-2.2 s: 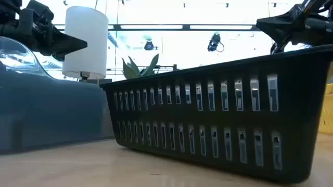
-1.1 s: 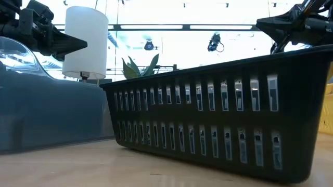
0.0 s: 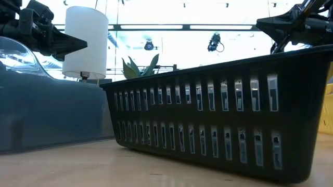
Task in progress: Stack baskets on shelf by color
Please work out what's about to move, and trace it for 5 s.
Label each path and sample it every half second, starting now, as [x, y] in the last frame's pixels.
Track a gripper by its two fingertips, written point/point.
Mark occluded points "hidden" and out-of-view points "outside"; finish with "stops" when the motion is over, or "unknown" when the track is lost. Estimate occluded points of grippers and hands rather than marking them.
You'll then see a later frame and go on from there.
robot's right gripper: [255, 23]/[254, 25] [255, 23]/[254, 25] [260, 19]/[259, 22] outside/[265, 0] [265, 22]/[265, 22] [283, 54]/[283, 54] [293, 56]/[291, 59] [291, 39]/[280, 53] outside outside outside

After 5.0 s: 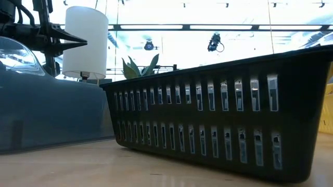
black slotted basket: [219, 113] [219, 113] [219, 113] [219, 113] [219, 113] [219, 113] [219, 113] [219, 113] [219, 110] [219, 107] [220, 106]
yellow slotted basket: hidden hidden [331, 112] [330, 108] [329, 110] [329, 114] [329, 115] [327, 108] [319, 70] [311, 32] [289, 16]

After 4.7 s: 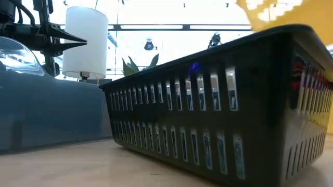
yellow slotted basket: [297, 15] [292, 19] [319, 32] [329, 52] [331, 59] [331, 61] hidden hidden hidden hidden hidden
robot's left gripper: [87, 43]/[87, 41] [87, 43]/[87, 41] [87, 42]/[87, 41] [87, 42]/[87, 41] [87, 43]/[87, 42] [87, 43]/[87, 42] [87, 43]/[87, 42] [88, 52]/[88, 47] [88, 53]/[88, 48] [88, 50]/[88, 45] [89, 41]/[89, 36]
robot's right gripper: outside [319, 14]/[319, 14] outside outside outside outside outside outside outside outside/[327, 64] [280, 46]/[272, 53]

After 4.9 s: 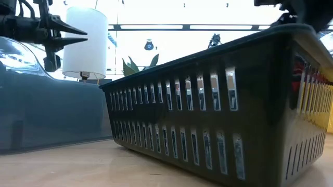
robot's left gripper: [88, 39]/[88, 34] [91, 56]/[92, 51] [102, 62]/[104, 59] [110, 75]/[113, 72] [121, 83]/[122, 82] [115, 97]/[115, 97] [112, 101]/[111, 101] [117, 108]/[117, 109] [114, 117]/[114, 119] [105, 112]/[105, 112] [108, 90]/[108, 90]
robot's right gripper: [292, 51]/[283, 58] [244, 2]/[240, 15] outside/[230, 3] outside/[210, 4] outside outside outside outside outside outside outside/[202, 1]

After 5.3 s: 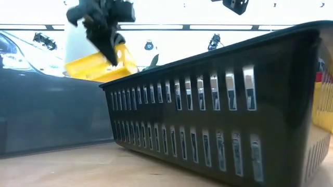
yellow slotted basket: [103, 69] [128, 33] [123, 15] [117, 8] [110, 2] [116, 2] [122, 3] [144, 14] [187, 14] [236, 18] hidden
robot's left gripper: [119, 63]/[119, 63] [124, 21]/[123, 21] outside outside outside outside outside outside outside outside outside
robot's right gripper: outside/[210, 2] outside outside outside outside outside outside outside outside outside outside

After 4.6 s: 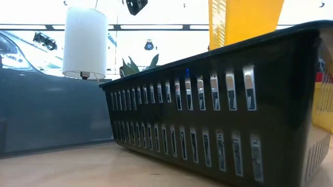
yellow slotted basket: [246, 19] hidden hidden hidden hidden hidden hidden hidden hidden hidden [286, 31]
robot's left gripper: outside outside outside stops
robot's right gripper: outside outside outside outside outside outside outside outside outside outside [298, 31]/[298, 32]

